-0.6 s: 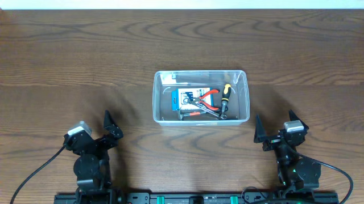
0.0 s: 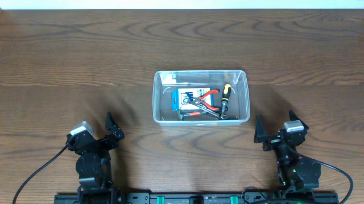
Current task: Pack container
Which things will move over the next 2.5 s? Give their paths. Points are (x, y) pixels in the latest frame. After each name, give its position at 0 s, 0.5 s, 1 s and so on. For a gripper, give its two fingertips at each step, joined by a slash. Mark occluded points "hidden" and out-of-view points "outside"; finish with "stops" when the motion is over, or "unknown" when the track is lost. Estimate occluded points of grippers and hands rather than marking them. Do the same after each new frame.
robot's left gripper: (83, 126)/(108, 114) (81, 123)/(107, 112) (88, 119)/(117, 113) stops

